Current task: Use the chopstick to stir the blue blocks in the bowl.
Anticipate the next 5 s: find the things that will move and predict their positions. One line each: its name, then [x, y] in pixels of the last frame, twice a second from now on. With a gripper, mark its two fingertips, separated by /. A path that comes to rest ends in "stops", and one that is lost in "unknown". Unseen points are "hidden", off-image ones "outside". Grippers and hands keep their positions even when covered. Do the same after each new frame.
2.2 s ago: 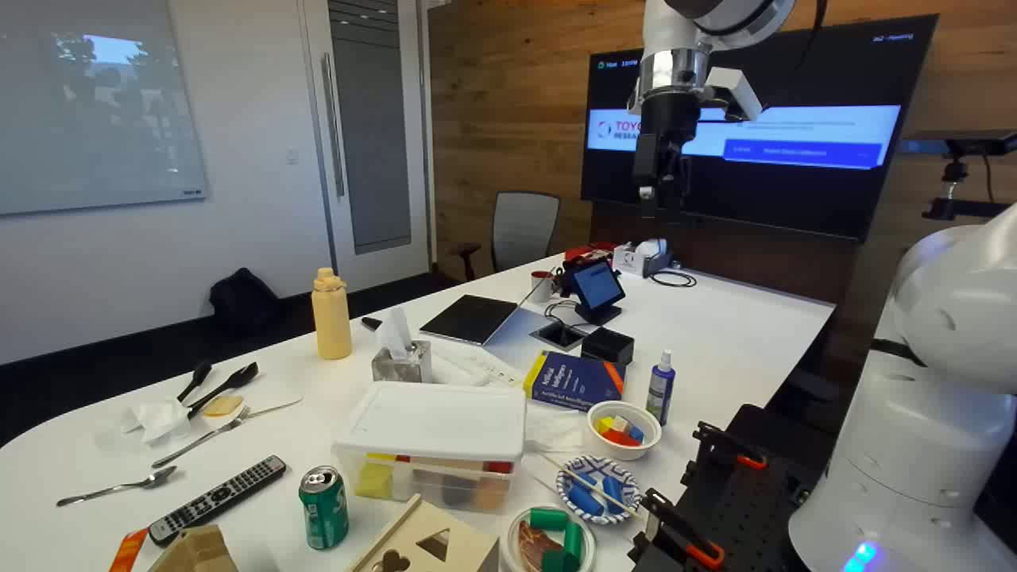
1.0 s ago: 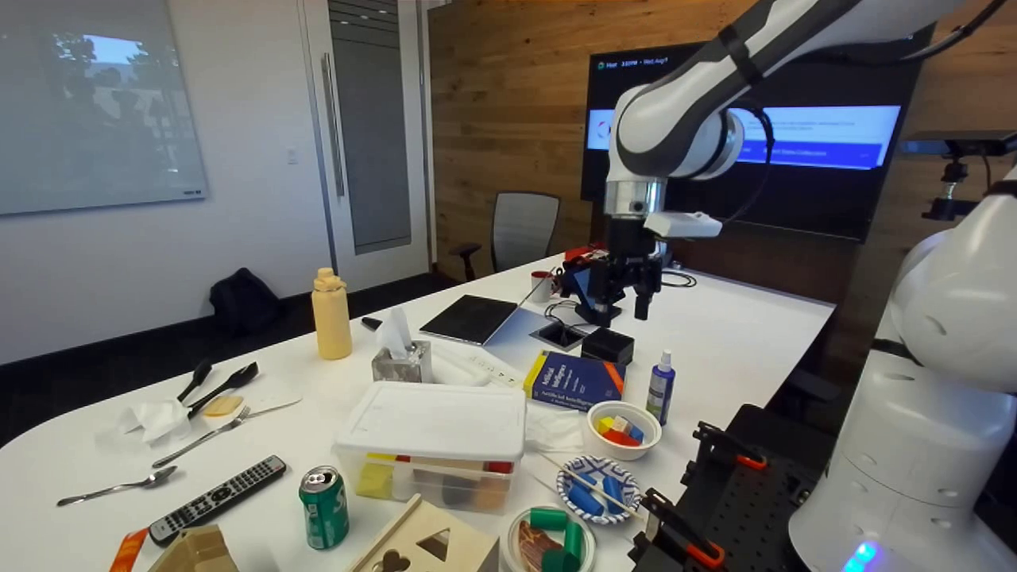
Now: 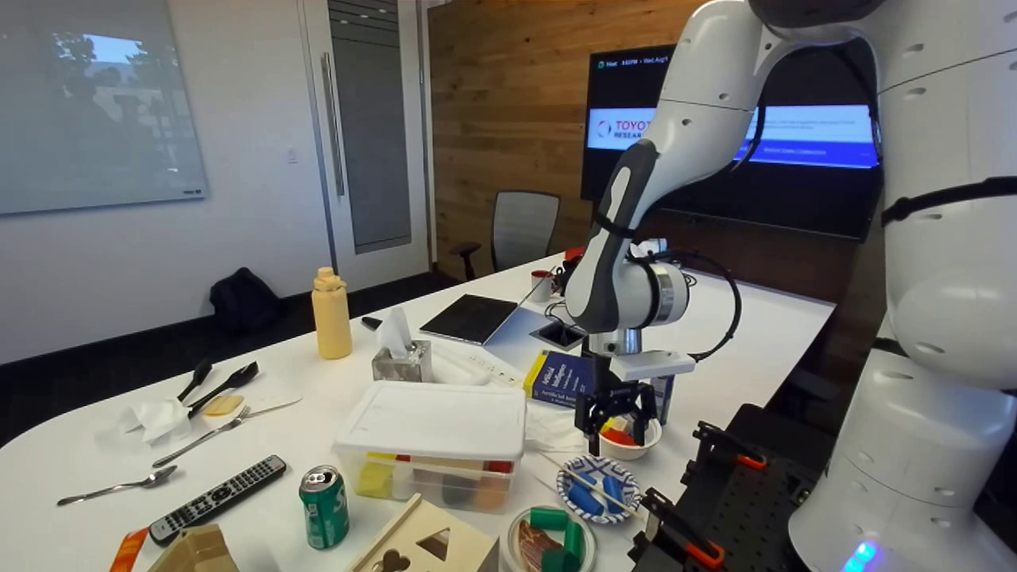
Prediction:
wooden chopstick: [590, 485] [590, 485] [590, 485] [590, 485] [591, 485] [590, 483] [585, 451] [598, 417] [622, 422] [638, 449] [629, 464]
gripper: [638, 443]/[597, 453] [633, 457]/[598, 474] [621, 469]/[592, 491] [614, 482]/[595, 500] [607, 492]/[603, 496] [601, 492]/[600, 494] [593, 463]/[590, 464] [607, 419]/[605, 419] [633, 427]/[630, 425] [647, 456]/[643, 454] [628, 477]/[625, 475]

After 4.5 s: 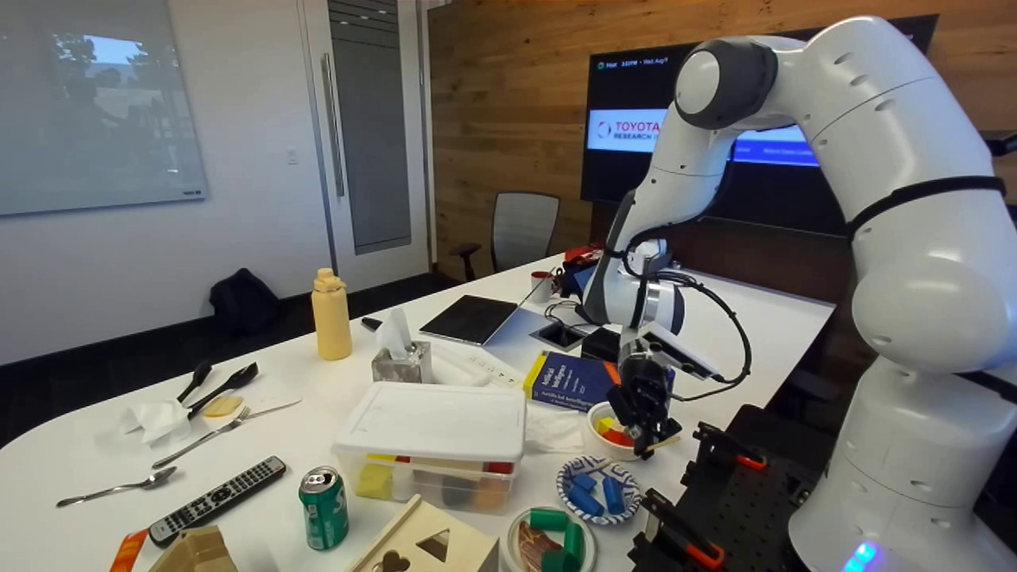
wooden chopstick: [639, 451] [628, 465] [626, 466] [623, 467] [618, 468] stops
gripper: [646, 458]/[643, 456] [626, 478]/[623, 476] [611, 480]/[607, 479] [619, 485]/[615, 483] [615, 488]/[612, 487] [604, 480]/[600, 479] [604, 478]/[601, 477] [612, 481]/[609, 480] [606, 482]/[602, 481] [602, 482]/[599, 481] [615, 485]/[612, 484]

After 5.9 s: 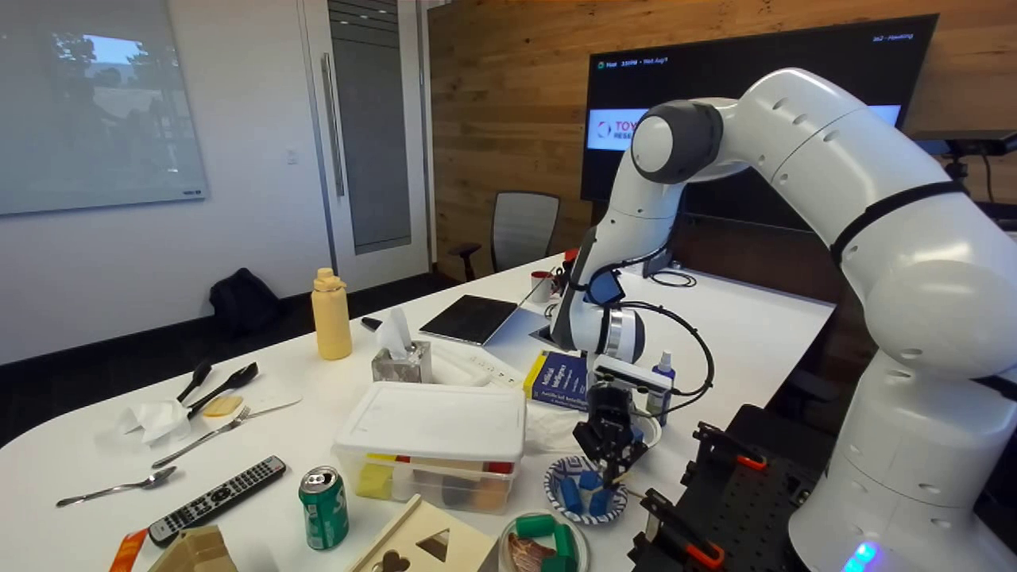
wooden chopstick: [617, 477] [610, 481] [615, 480] [617, 481] [604, 462] [594, 453] [584, 453] [573, 454] stops
gripper: [615, 489]/[611, 488] [607, 486]/[604, 485] [617, 489]/[613, 488] [621, 489]/[618, 488] [604, 462]/[601, 461] [597, 459]/[594, 459] [587, 457]/[585, 457] [575, 453]/[573, 454] [576, 459]/[569, 460] [571, 454]/[541, 458] [580, 411]/[538, 419]

